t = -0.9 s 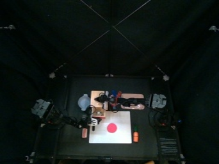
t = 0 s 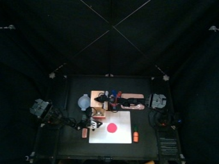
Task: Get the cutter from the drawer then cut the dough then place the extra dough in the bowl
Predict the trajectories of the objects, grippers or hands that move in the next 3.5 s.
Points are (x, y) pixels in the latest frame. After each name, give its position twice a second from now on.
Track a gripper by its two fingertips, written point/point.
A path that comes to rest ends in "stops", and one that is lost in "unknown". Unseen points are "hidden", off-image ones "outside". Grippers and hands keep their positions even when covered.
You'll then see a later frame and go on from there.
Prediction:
left gripper: (102, 123)/(102, 124) (93, 116)/(94, 119) (89, 105)/(90, 108) (87, 98)/(88, 103) (87, 99)/(88, 104) (87, 100)/(88, 104) (86, 99)/(88, 103) (85, 99)/(86, 103)
right gripper: (94, 99)/(94, 100) (94, 100)/(94, 101) (95, 106)/(95, 108) (97, 110)/(97, 113) (97, 111)/(97, 114) (98, 111)/(98, 114) (97, 112)/(97, 113) (101, 113)/(101, 114)

